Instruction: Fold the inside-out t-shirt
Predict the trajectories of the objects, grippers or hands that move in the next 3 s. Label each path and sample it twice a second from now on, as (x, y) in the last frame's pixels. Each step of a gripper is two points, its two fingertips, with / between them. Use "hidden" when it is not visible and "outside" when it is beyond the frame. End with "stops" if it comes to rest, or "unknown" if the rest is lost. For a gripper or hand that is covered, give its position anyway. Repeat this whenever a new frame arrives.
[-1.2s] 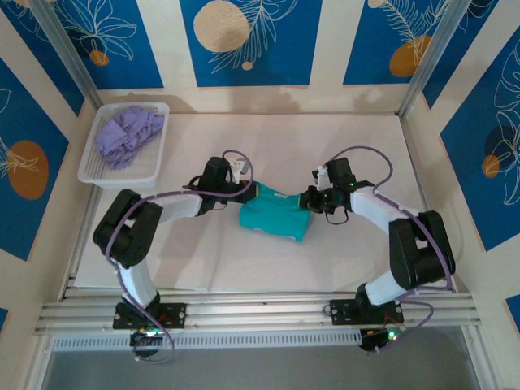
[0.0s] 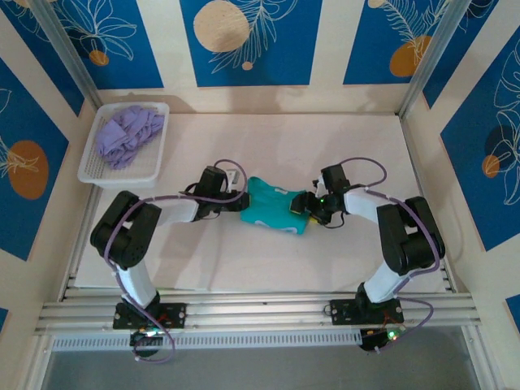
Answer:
teal folded t-shirt: (276, 207) (276, 201) (331, 175) (383, 169) (387, 169) stops
robot's left gripper: (240, 200)/(248, 200) (233, 203)/(244, 203) (220, 205)/(232, 204) (219, 212)/(231, 211) (204, 205)/(222, 204) (153, 184)/(184, 182) (150, 189)/(179, 190)
robot's right gripper: (292, 210)/(306, 217) (297, 200)/(298, 200) (352, 173)/(353, 173) (400, 168)/(403, 167) (374, 146)/(402, 142) (327, 189)/(355, 187) (334, 178)/(361, 179)

